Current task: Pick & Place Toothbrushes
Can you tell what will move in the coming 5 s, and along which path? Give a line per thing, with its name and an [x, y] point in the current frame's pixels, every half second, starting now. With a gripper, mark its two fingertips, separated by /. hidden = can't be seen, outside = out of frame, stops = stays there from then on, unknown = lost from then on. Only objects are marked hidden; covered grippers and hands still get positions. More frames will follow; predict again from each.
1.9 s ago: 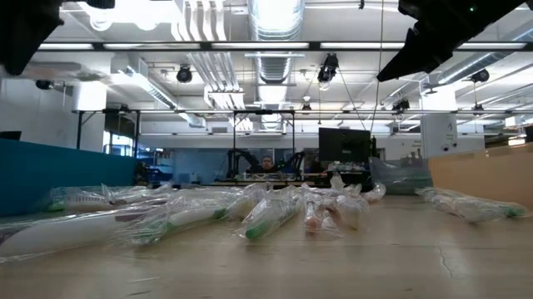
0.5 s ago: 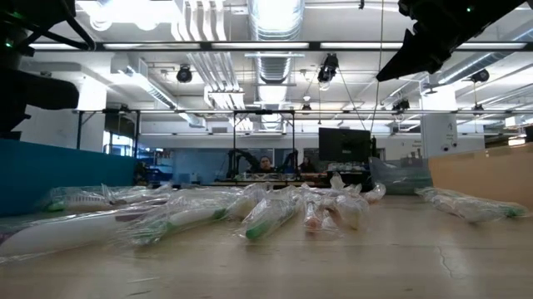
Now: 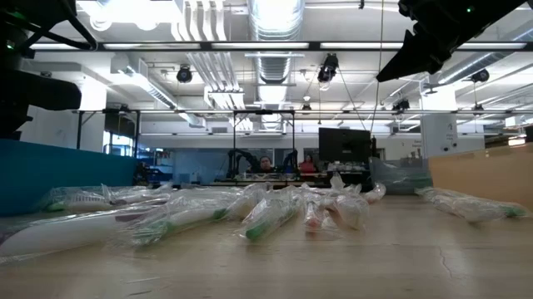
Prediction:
robot's left gripper: outside outside [14, 131]/outside [174, 6]/[163, 13] outside outside outside [245, 18]/[243, 16] [247, 72]/[249, 71] [239, 97]/[241, 95] [239, 97]/[241, 95]
robot's right gripper: [378, 80]/[378, 80] [378, 80]/[378, 80] [378, 81]/[378, 81] [378, 81]/[378, 81] [378, 80]/[378, 80] [364, 24]/[364, 24] outside [320, 12]/[320, 12] [317, 18]/[317, 18] [353, 90]/[353, 90] [435, 151]/[435, 151]

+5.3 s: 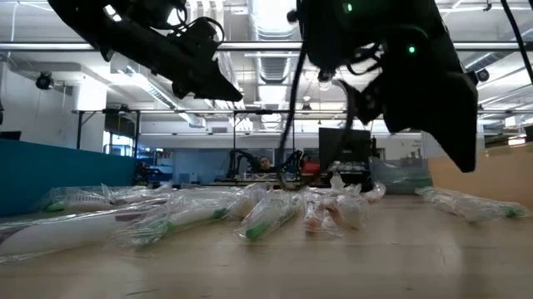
wrapped green and white toothbrush: [476, 204] [476, 204] [476, 204] [477, 204] [477, 205] [471, 209] [461, 211] stops
wrapped toothbrush with yellowish bristles: [456, 207] [456, 207] [456, 207] [457, 207] [455, 208] [439, 211] [414, 212] stops
wrapped green and white toothbrush: [271, 216] [260, 215] [252, 214] [252, 214] [249, 215] [240, 217] stops
wrapped orange and white toothbrush: [313, 214] [327, 214] [338, 214] stops
wrapped toothbrush with cream bristles: [346, 209] [363, 210] [376, 210] [376, 210] [376, 210] [375, 210] [371, 211] stops
wrapped green and white toothbrush: [183, 220] [179, 219] [176, 218] [176, 218] [174, 218] [165, 218] stops
robot's right gripper: [472, 169]/[472, 169] [489, 188]/[489, 188] [493, 199]/[493, 199] [496, 193]/[496, 192] [513, 210]/[513, 210] [470, 216]/[470, 216] [456, 178]/[456, 178] [459, 146]/[459, 146] [449, 163]/[463, 159] [447, 209]/[479, 198] [483, 234]/[509, 222]

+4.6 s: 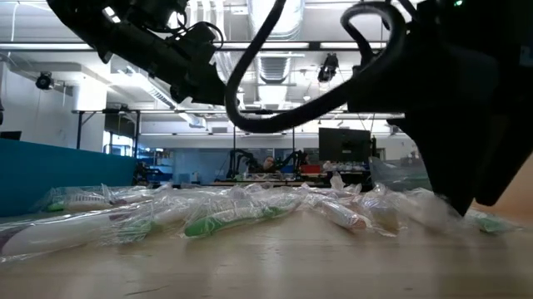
wrapped green and white toothbrush: [460, 211] [464, 213] [466, 211] [466, 203] [431, 168] [382, 149] [345, 128] [343, 88] [367, 94] [397, 112] [425, 133]
wrapped toothbrush with yellowish bristles: [413, 209] [416, 212] [418, 214] [419, 217] stops
wrapped orange and white toothbrush: [338, 214] [338, 214] [330, 215] [313, 216] stops
wrapped toothbrush with cream bristles: [371, 211] [370, 211] [364, 212] [350, 214] stops
robot's right gripper: [455, 216]/[487, 204] [486, 235]/[509, 225] [494, 237]/[500, 235] [507, 223]/[509, 222] [471, 173]/[473, 172] [410, 156]/[412, 155] [365, 133]/[367, 132] [362, 90]/[363, 90] [388, 95]/[389, 95] [416, 113]/[417, 112] [445, 131]/[445, 130]

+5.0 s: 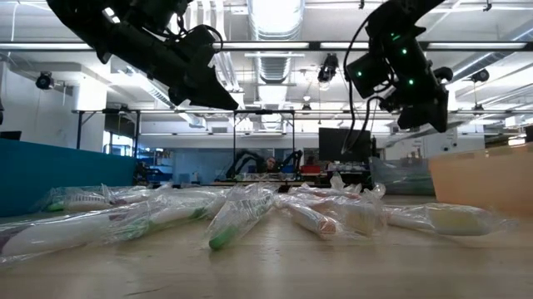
robot's right gripper: [445, 131]/[445, 130] [446, 150]/[446, 149] [441, 167]/[442, 166] [440, 169]/[442, 165] [436, 168]/[441, 160] [429, 149]/[434, 139] [398, 113]/[404, 108] [372, 89]/[375, 87] [364, 78]/[365, 78] [337, 68]/[337, 68] [309, 80]/[309, 80]

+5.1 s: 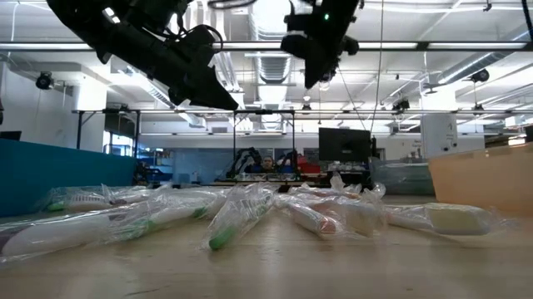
wrapped orange and white toothbrush: [362, 195] [362, 195] [362, 195] [362, 195] [362, 195] [362, 195] [362, 195] [362, 195] [363, 195] [366, 195] [378, 195]
robot's right gripper: [309, 89]/[309, 89] [311, 131]/[314, 131] [311, 166]/[319, 163] [324, 186]/[333, 183] [325, 186]/[333, 182] [315, 185]/[324, 181] [320, 192]/[327, 188] [318, 196]/[325, 193] [317, 190]/[325, 187] [331, 200]/[338, 196] [337, 199]/[338, 199]

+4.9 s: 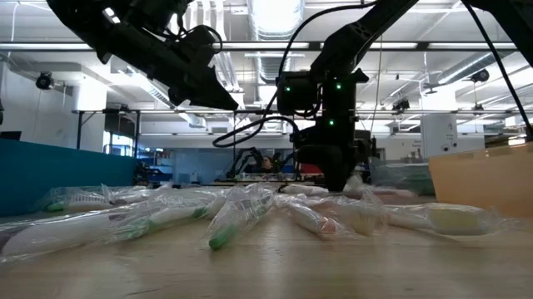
wrapped purple and white toothbrush: [328, 194] [326, 174] [309, 151] [291, 128] [315, 90] [379, 57] [472, 49] [512, 71] [523, 125] hidden hidden
robot's right gripper: [337, 201]/[339, 199] [329, 177]/[330, 177] [296, 161]/[297, 161] [285, 131]/[285, 132] [315, 84]/[316, 85] [375, 57]/[376, 58] [491, 46]/[492, 47] outside outside outside outside

